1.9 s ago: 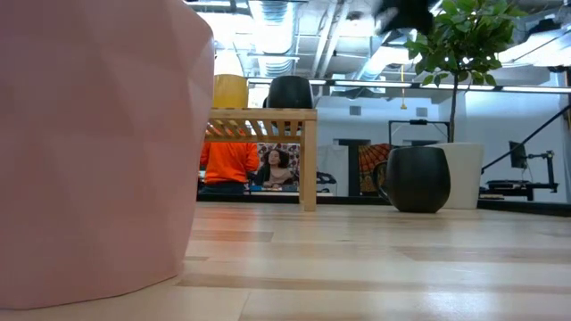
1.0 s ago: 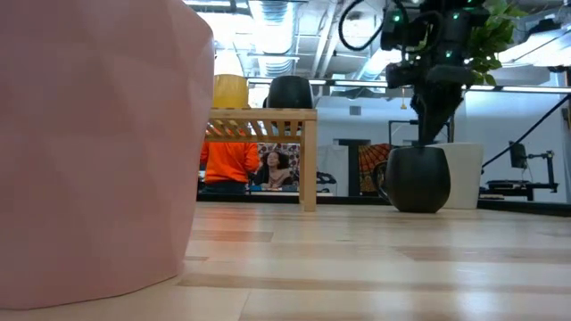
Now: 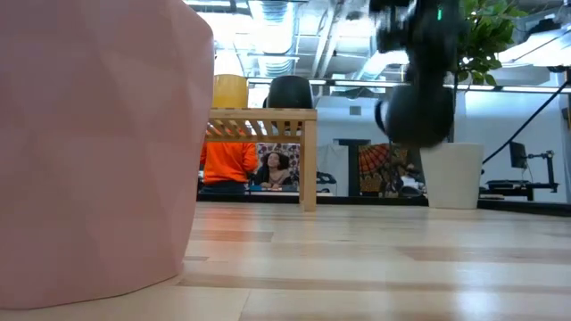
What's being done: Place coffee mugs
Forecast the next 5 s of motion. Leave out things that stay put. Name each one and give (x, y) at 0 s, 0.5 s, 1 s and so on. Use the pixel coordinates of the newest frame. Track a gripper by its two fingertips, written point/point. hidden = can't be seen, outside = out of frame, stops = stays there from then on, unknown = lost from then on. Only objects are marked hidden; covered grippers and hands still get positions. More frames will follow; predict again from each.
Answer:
black rounded mug: (417, 116) (336, 27) (293, 55) (292, 57) (290, 63) (289, 70) (287, 76) (287, 77) stops
robot's right gripper: (420, 110)/(420, 111) (336, 1)/(335, 3) (306, 58)/(306, 59) (300, 61)/(299, 61) (307, 74)/(305, 75) (307, 75)/(305, 75) (301, 74)/(299, 74) (300, 75)/(298, 75) (295, 72)/(290, 73) (289, 71)/(283, 70) (288, 64)/(282, 62)

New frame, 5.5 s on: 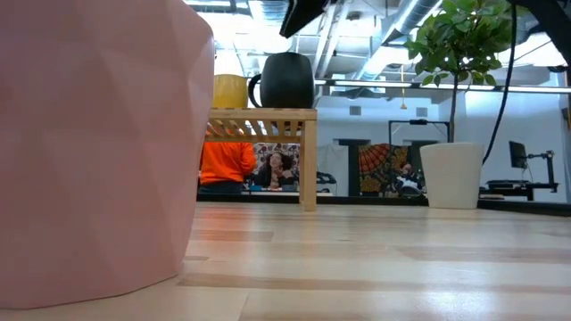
robot's left gripper: outside outside outside outside outside outside outside outside (78, 14)/(78, 14) (197, 18)/(197, 18) (217, 65)/(217, 65)
robot's right gripper: (286, 38)/(283, 37) outside outside outside outside outside outside stops

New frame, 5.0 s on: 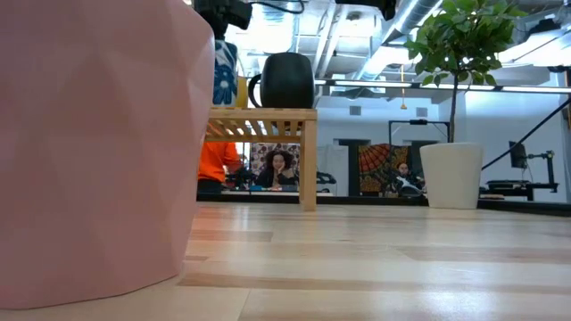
robot's left gripper: (217, 65)/(217, 65) (224, 71)/(224, 71) (230, 72)/(231, 70) (231, 45)/(234, 41) outside outside outside outside outside (173, 49)/(154, 5) (181, 62)/(166, 24)
robot's right gripper: outside/(336, 2) outside/(336, 2) outside/(336, 2) outside/(336, 2) outside/(336, 2) outside/(336, 2) outside/(336, 2) outside/(336, 2) outside/(336, 5) (337, 4)/(342, 20) (338, 5)/(342, 20)

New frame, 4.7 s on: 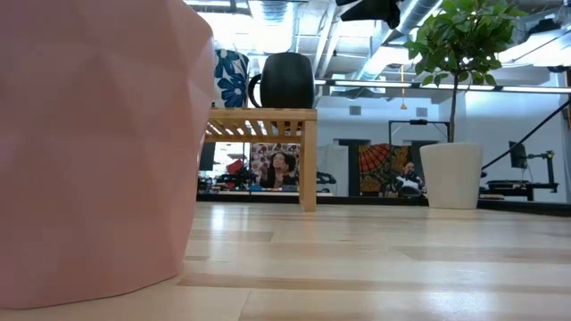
pink faceted mug: (91, 146) (91, 144) (98, 140) (105, 136) (104, 136) (75, 113) (99, 79) (137, 56) (163, 78) stops
robot's left gripper: (175, 53)/(158, 9) (175, 67)/(157, 27) (167, 96)/(145, 56) (171, 69)/(150, 40) (168, 109)/(148, 88) (163, 128)/(155, 120) (137, 17)/(137, 16) (139, 53)/(139, 53) (161, 73)/(161, 73) (165, 75)/(166, 73) (181, 35)/(182, 33)
robot's right gripper: (338, 5)/(342, 20) (338, 4)/(342, 20) (336, 6)/(340, 21) (330, 15)/(335, 29) (331, 15)/(336, 29) (331, 16)/(336, 30) (331, 15)/(336, 29) (323, 1)/(329, 18) outside/(327, 13) stops

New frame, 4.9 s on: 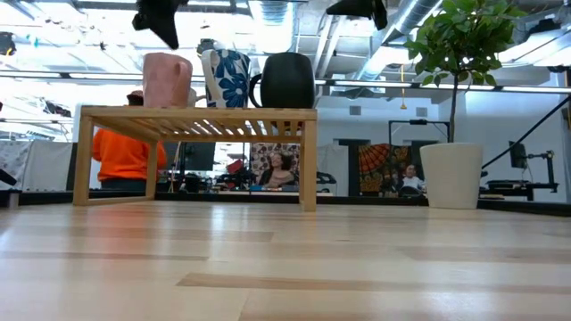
robot's left gripper: (177, 47)/(178, 45) outside outside outside outside (153, 13)/(153, 13) (158, 26)/(158, 26) (156, 106)/(156, 106) (153, 112)/(153, 112) stops
robot's right gripper: outside/(327, 13) outside/(327, 13) outside/(327, 13) (324, 1)/(325, 5) outside outside outside outside (408, 1)/(408, 1) (437, 41)/(437, 41) (448, 73)/(448, 73)

